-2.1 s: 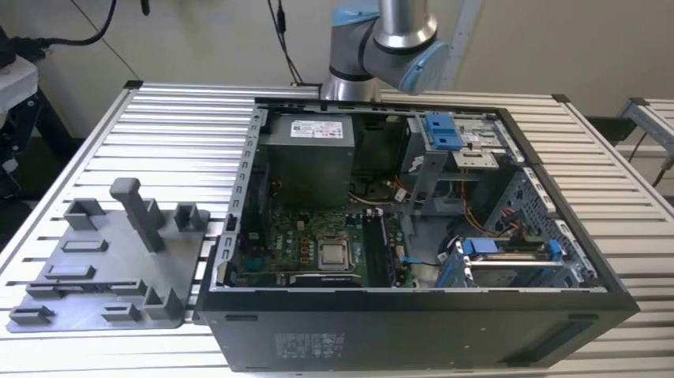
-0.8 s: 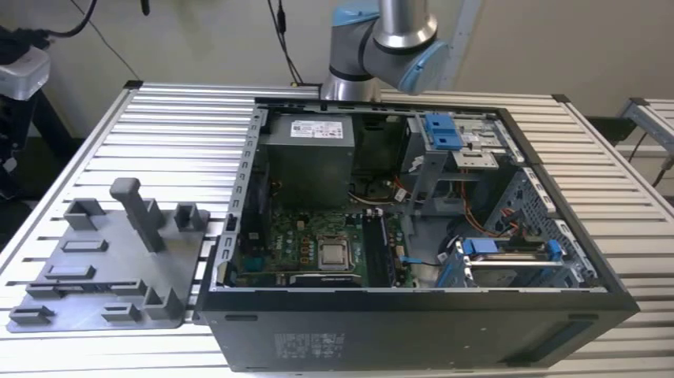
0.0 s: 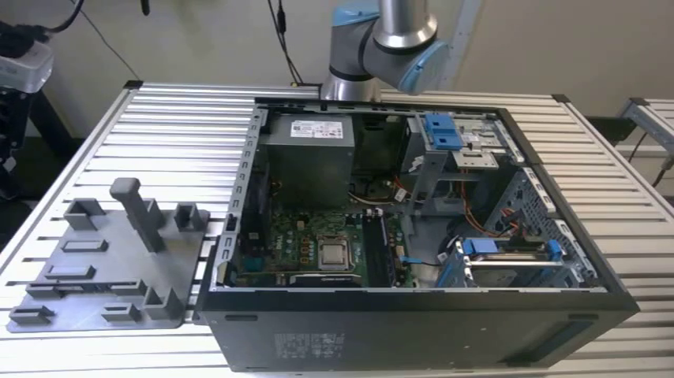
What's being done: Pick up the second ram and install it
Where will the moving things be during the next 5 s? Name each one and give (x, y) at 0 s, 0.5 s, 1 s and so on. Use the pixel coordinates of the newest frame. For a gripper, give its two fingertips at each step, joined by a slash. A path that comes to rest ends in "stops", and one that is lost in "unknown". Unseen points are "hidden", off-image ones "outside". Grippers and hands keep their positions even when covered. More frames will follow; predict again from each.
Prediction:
gripper: (8, 201)/(7, 202) (8, 201)/(7, 202) (8, 202)/(7, 202) (8, 202)/(7, 202) (9, 201)/(6, 203) (16, 195)/outside stops

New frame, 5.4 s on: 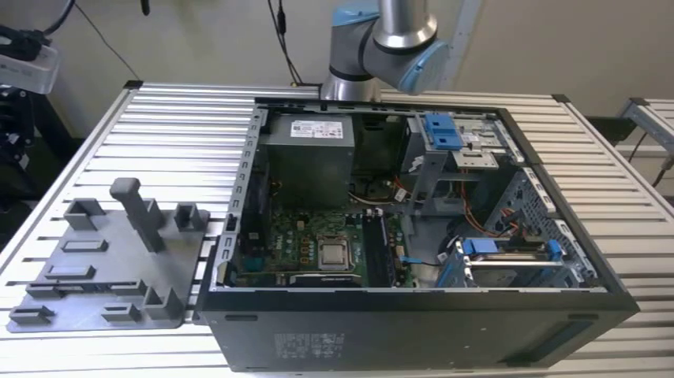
gripper: (23, 197)/(1, 217) (26, 200)/(4, 221) (28, 203)/(7, 223) (30, 205)/(9, 225) (32, 207)/(11, 228) (33, 209)/(13, 229) (35, 211)/(15, 231) (36, 212)/(17, 233) (38, 214)/(20, 235) (40, 217)/(22, 238) (41, 219)/(24, 239)

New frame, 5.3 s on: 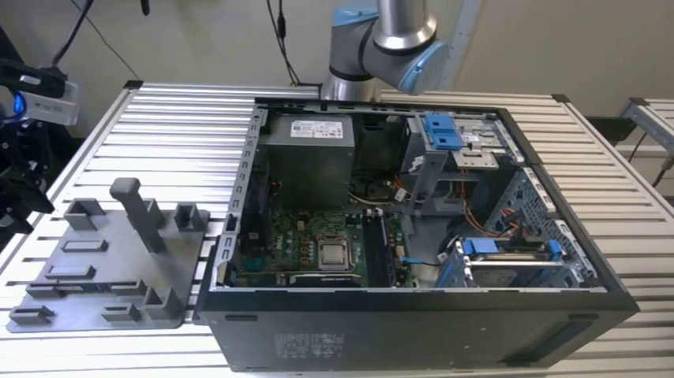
gripper: (41, 219)/(24, 239) (43, 220)/(25, 241) (45, 223)/(28, 243) (48, 226)/(31, 246) (51, 229)/(34, 249) (53, 231)/(37, 251) (55, 233)/(39, 253) (56, 235)/(41, 255) (58, 237)/(43, 257) (60, 239)/(45, 259) (62, 241)/(47, 261)

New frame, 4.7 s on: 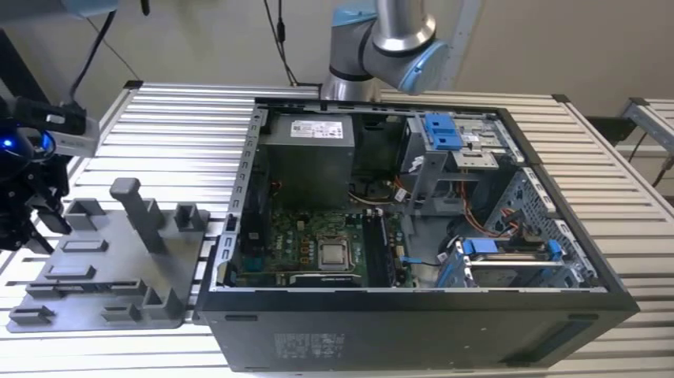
gripper: (60, 239)/(45, 260) (62, 242)/(47, 262) (65, 244)/(50, 264) (68, 247)/(53, 267) (70, 251)/(56, 271) (72, 254)/(58, 274) (73, 257)/(60, 277) stops

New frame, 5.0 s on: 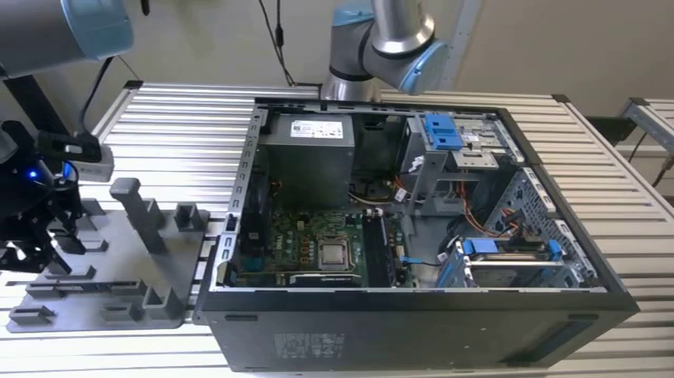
gripper: (76, 260)/(64, 280) (78, 262)/(66, 282) (80, 264)/(68, 284) (82, 266)/(70, 286) (83, 269)/(72, 289) (82, 272)/(72, 292) (81, 275)/(72, 294) (82, 278)/(73, 298) (83, 281)/(74, 300) stops

